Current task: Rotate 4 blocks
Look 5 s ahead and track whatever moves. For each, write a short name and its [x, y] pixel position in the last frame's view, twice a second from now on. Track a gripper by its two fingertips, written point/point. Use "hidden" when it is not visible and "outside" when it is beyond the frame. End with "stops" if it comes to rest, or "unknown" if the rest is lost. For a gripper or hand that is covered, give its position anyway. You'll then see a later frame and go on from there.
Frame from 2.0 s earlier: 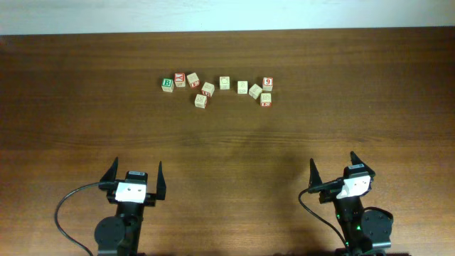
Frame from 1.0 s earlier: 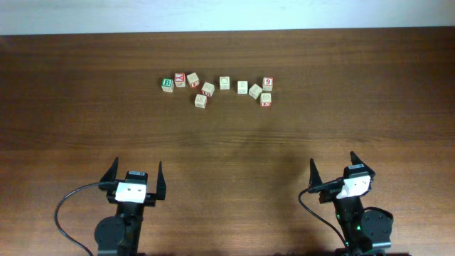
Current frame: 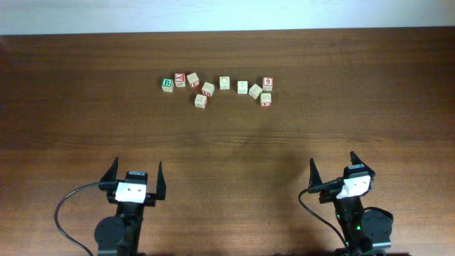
wooden block with red E side: [266, 100] [266, 100] [266, 100] [266, 100] [266, 100] [264, 100] [274, 147] [274, 152] stops
wooden block with red 9: [267, 84] [267, 84] [267, 84] hidden hidden hidden hidden hidden [267, 86] [268, 95] [268, 115]
robot's left gripper: [119, 158]/[159, 162] [115, 154]/[157, 158] [105, 86]/[149, 94] [143, 77]/[176, 83] [140, 78]/[173, 82] stops
robot's right gripper: [313, 159]/[350, 152] [316, 155]/[354, 148] [303, 92]/[336, 82] [252, 96]/[276, 93] [259, 95]/[277, 95] [261, 96]/[268, 96] [270, 144]/[276, 144] [255, 80]/[270, 81] [267, 77]/[275, 78] [265, 91]/[272, 91] [254, 127]/[262, 126]

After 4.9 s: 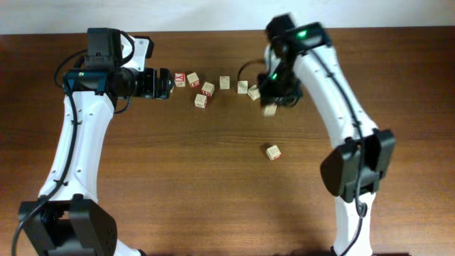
wooden block with red 9: [269, 109] [261, 139] [257, 151] stops
pale wooden block: [254, 92] hidden hidden [252, 103] [250, 111] [247, 128] [244, 146] [242, 153] stops
pale wooden block: [242, 87] hidden hidden [242, 87] [242, 87] [242, 87] [242, 87] [242, 87] [232, 112] [228, 142] [226, 149]
robot's right gripper: [264, 101]/[272, 101] [252, 151]/[261, 149] [252, 80]/[266, 83] [252, 94]/[260, 97] [248, 106]/[255, 106] [240, 148]/[247, 147] [236, 143]/[248, 142] [234, 89]/[247, 86] [238, 96]/[246, 95] [221, 145]/[229, 143] [222, 121]/[234, 119]

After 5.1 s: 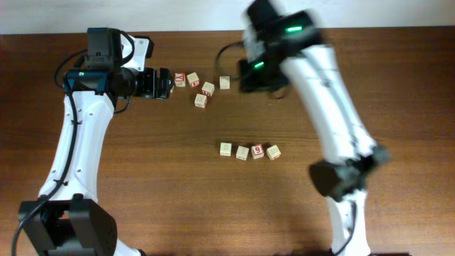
wooden block with red E side: [274, 152] [274, 152] [270, 153] [261, 155] [254, 156] [253, 156] [250, 154] [247, 151] stops
wooden block with red 9: [257, 151] [257, 151] [256, 152] [251, 152] [245, 151] [243, 151] [240, 150] [236, 149] stops
pale wooden block: [242, 153] [242, 153] [242, 153] [239, 152] [234, 151] [232, 151] [229, 151] [225, 151] stops
pale wooden block: [225, 149] [225, 149] [225, 149] [225, 149] [223, 148] [222, 148] [219, 148] [215, 149] stops
robot's right gripper: [241, 90]/[254, 89] [283, 139]/[295, 139] [282, 156]/[289, 156] [271, 157]/[276, 156] [257, 145]/[266, 142] [262, 163]/[270, 163] [258, 156]/[266, 156] [254, 149]/[262, 148] [248, 134]/[255, 132] [232, 131]/[232, 131] [234, 137]/[234, 137]

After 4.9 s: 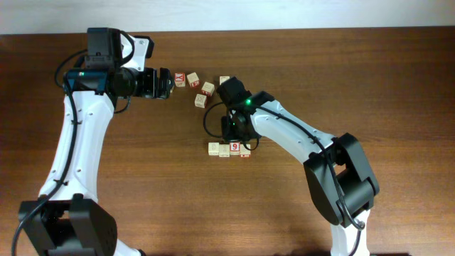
robot's left gripper: [139, 79]/[172, 82] [139, 79]/[172, 82] [139, 79]/[172, 82] [139, 79]/[172, 82] [139, 79]/[172, 82] [139, 79]/[172, 82] [139, 79]/[172, 82] [145, 82]/[177, 85] [198, 120]/[198, 120] [201, 148]/[201, 148] [205, 147]/[205, 147]
robot's right gripper: [234, 136]/[235, 136] [234, 140]/[234, 140] [233, 142]/[234, 142] [217, 132]/[217, 132] [212, 139]/[212, 139] [212, 139]/[212, 139] [226, 105]/[231, 105] [296, 116]/[303, 117] [278, 139]/[282, 140] [267, 148]/[268, 149] [259, 149]/[261, 149]

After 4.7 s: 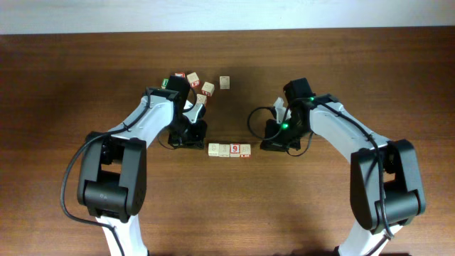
wooden block with red E side: [245, 151] [245, 151] [245, 151] [245, 151] [245, 151] [243, 150] [240, 148] [229, 144] [214, 139] [212, 140] [208, 140]
wooden block with red 9: [235, 150] [235, 150] [235, 150] [235, 150] [234, 150] [233, 150] [229, 148] [221, 146] [212, 144] stops
pale wooden block: [224, 151] [224, 151] [224, 151] [224, 151] [224, 151] [223, 150] [219, 148] [214, 148] [210, 147] stops
robot's left gripper: [203, 147]/[203, 147] [205, 148]/[205, 148] [208, 150]/[208, 150] [208, 150]/[208, 150] [208, 150]/[208, 150] [207, 150]/[207, 150] [205, 150]/[205, 150] [198, 149]/[198, 149] [203, 150]/[203, 150] [199, 142]/[199, 142] [184, 136]/[184, 136]
robot's right gripper: [262, 148]/[263, 148] [260, 148]/[261, 149] [260, 149]/[261, 149] [258, 147]/[258, 147] [253, 150]/[253, 150] [250, 152]/[251, 152] [247, 150]/[247, 150] [238, 146]/[238, 146] [215, 141]/[215, 141] [212, 138]/[212, 138] [206, 139]/[206, 139]

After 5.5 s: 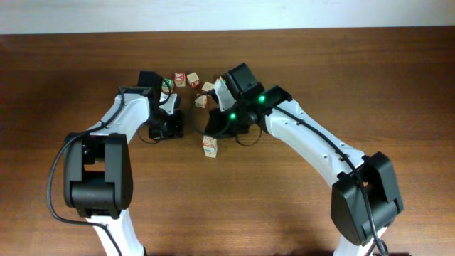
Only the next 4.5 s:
robot's left gripper: [184, 136]/[184, 136] [116, 70]/[153, 67] [114, 70]/[156, 67] [114, 70]/[156, 67] [114, 70]/[156, 67] [112, 72]/[154, 69] [88, 97]/[132, 91] [100, 157]/[141, 154] [103, 163]/[144, 160] [103, 163]/[144, 160]
robot's right gripper: [206, 133]/[207, 133] [277, 73]/[303, 69] [327, 100]/[381, 93] [334, 121]/[376, 117] [324, 156]/[362, 154] stops

